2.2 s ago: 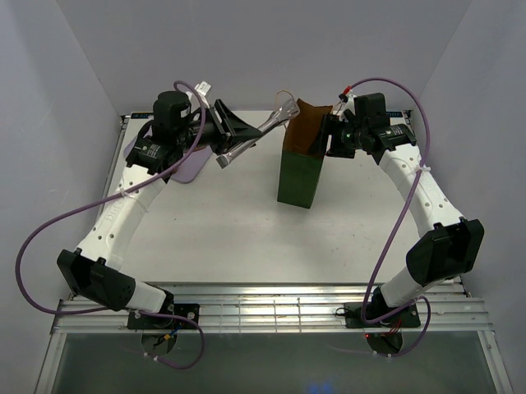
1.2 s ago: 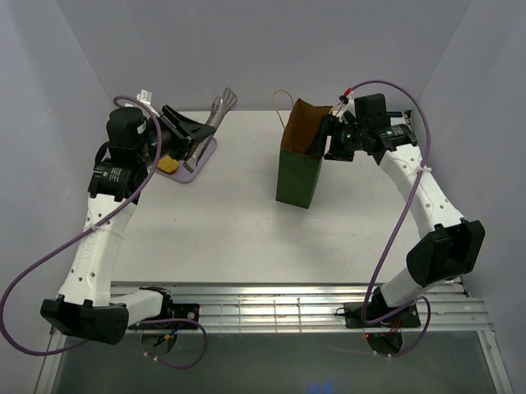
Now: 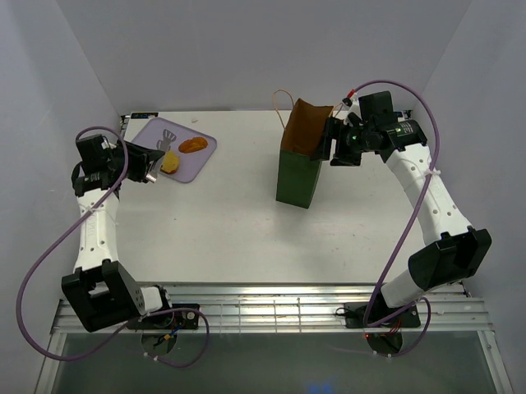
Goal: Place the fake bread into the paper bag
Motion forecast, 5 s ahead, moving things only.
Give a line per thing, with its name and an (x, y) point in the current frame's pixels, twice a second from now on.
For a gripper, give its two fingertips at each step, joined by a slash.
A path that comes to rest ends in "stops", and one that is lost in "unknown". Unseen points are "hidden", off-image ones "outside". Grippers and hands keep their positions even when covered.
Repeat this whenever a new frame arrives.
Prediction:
metal tongs: (162, 154) (166, 156) (170, 154) (174, 152) (178, 152) (179, 150) (180, 150) (180, 150) (183, 151) stops
robot's left gripper: (161, 164)/(164, 152) (169, 170)/(171, 158) (170, 159)/(171, 148) (174, 163)/(175, 152) (177, 163)/(177, 151) (181, 161)/(180, 148) (181, 159)/(181, 147) (182, 162)/(181, 149) (186, 162)/(184, 149) (189, 165)/(188, 153) (190, 163)/(188, 151)

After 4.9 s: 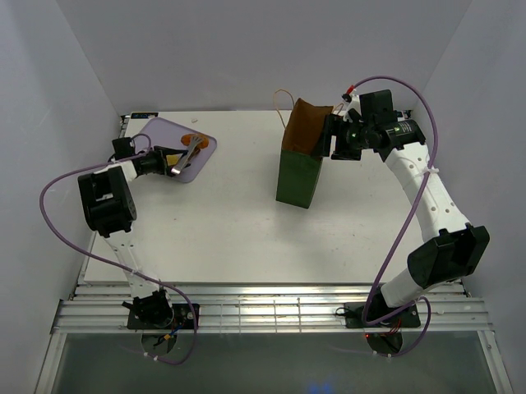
metal tongs: (187, 154) (187, 149) (186, 150) (185, 151) (182, 150) (177, 143) (183, 126) (232, 116) (260, 128) (268, 148) (269, 149)
orange-brown fake croissant: (195, 141) (196, 138) (196, 137) (194, 138) (191, 137) (186, 124) (195, 97) (261, 72) (299, 82) (305, 108) (305, 115)
robot's left gripper: (190, 164)/(188, 151) (189, 159)/(187, 147) (189, 156)/(187, 148) (187, 154)/(186, 148) (185, 155)/(184, 150) (181, 152)/(181, 147) (179, 133)/(179, 128) (223, 115)/(224, 111) (263, 138)/(265, 135) (267, 155)/(269, 151) (267, 158)/(271, 151)

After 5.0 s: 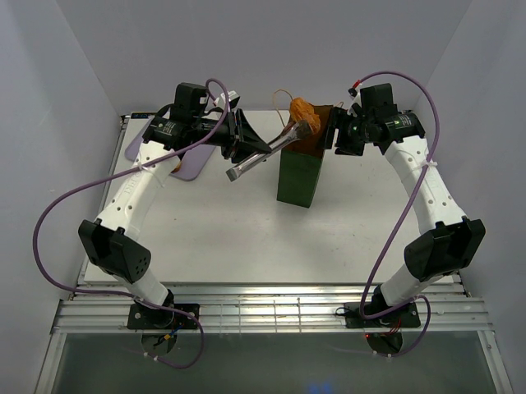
metal tongs: (270, 149) (270, 148) (260, 132) (190, 106) (144, 131) (146, 160) (154, 171) (154, 170) (155, 168) (154, 165) (149, 151)
orange-brown fake croissant: (305, 116) (308, 139) (310, 158) stops
yellow fake bread slice: (168, 159) (168, 159) (168, 159) (168, 159) (168, 159) (168, 159) (168, 159) (167, 159) (167, 158) (166, 156) (163, 144)
robot's left gripper: (267, 158)/(271, 151) (267, 158)/(272, 149) (265, 147)/(270, 138) (190, 107)/(190, 97) (141, 135)/(140, 125) (148, 173)/(150, 163) (155, 178)/(158, 169) (155, 178)/(158, 169) (156, 173)/(157, 168) (155, 171)/(156, 166) (151, 156)/(152, 152)

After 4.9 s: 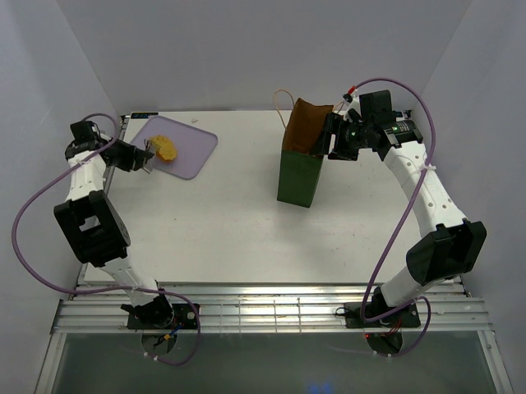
metal tongs: (150, 154) (149, 133) (174, 93) (201, 52) (264, 69) (287, 99) (283, 123) (287, 148) (286, 154) stops
yellow fake bread slice: (163, 148) (164, 121) (198, 70) (237, 19) (310, 39) (327, 77) (317, 100) (316, 127) (312, 135) (311, 137) (312, 142)
robot's left gripper: (152, 159)/(153, 155) (152, 136)/(153, 133) (175, 99)/(176, 96) (203, 62)/(203, 59) (261, 79)/(262, 78) (284, 109)/(286, 108) (280, 130)/(283, 130) (284, 152)/(287, 153) (285, 154)/(289, 156) (284, 156)/(288, 157) (282, 151)/(291, 154)
robot's right gripper: (311, 152)/(328, 156) (312, 152)/(329, 156) (314, 153)/(332, 157) (317, 153)/(335, 157) (323, 153)/(343, 156) (328, 164)/(349, 168) (329, 168)/(350, 172) stops

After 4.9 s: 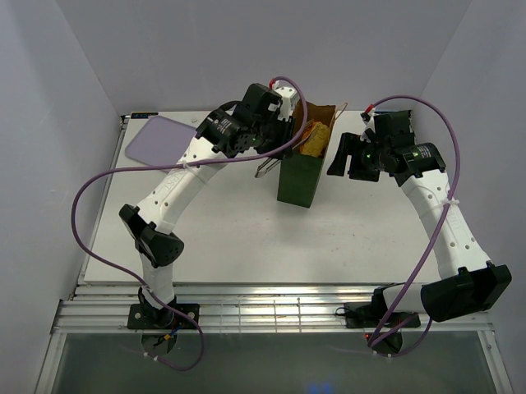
metal tongs: (286, 152) (285, 152) (282, 142) (266, 118) (223, 119) (226, 155) (230, 173) (234, 187) (237, 193) (239, 198) (242, 201)
yellow fake bread slice: (313, 140) (305, 151) stops
robot's left gripper: (283, 152)/(292, 154) (280, 150)/(290, 153) (279, 142)/(289, 145) (263, 117)/(273, 119) (203, 111)/(212, 109) (224, 160)/(231, 159) (229, 177)/(234, 176) (233, 193)/(239, 191) (233, 202)/(240, 201) (237, 204)/(245, 203) (234, 207)/(247, 205)
robot's right gripper: (329, 172)/(349, 175) (329, 172)/(350, 175) (329, 172)/(349, 175) (329, 172)/(349, 175) (328, 172)/(348, 176) (329, 178)/(349, 181) (328, 180)/(349, 183) (328, 184)/(348, 187) (327, 197)/(346, 201) (325, 214)/(343, 217) (326, 226)/(343, 228)

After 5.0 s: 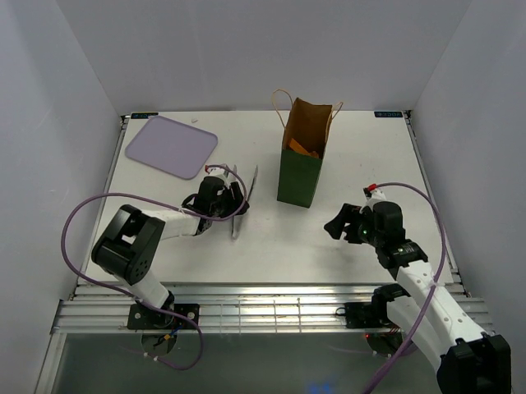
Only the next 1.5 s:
robot's left gripper: (233, 207)/(248, 205) (231, 208)/(251, 206) (232, 200)/(247, 200) (232, 213)/(230, 221)

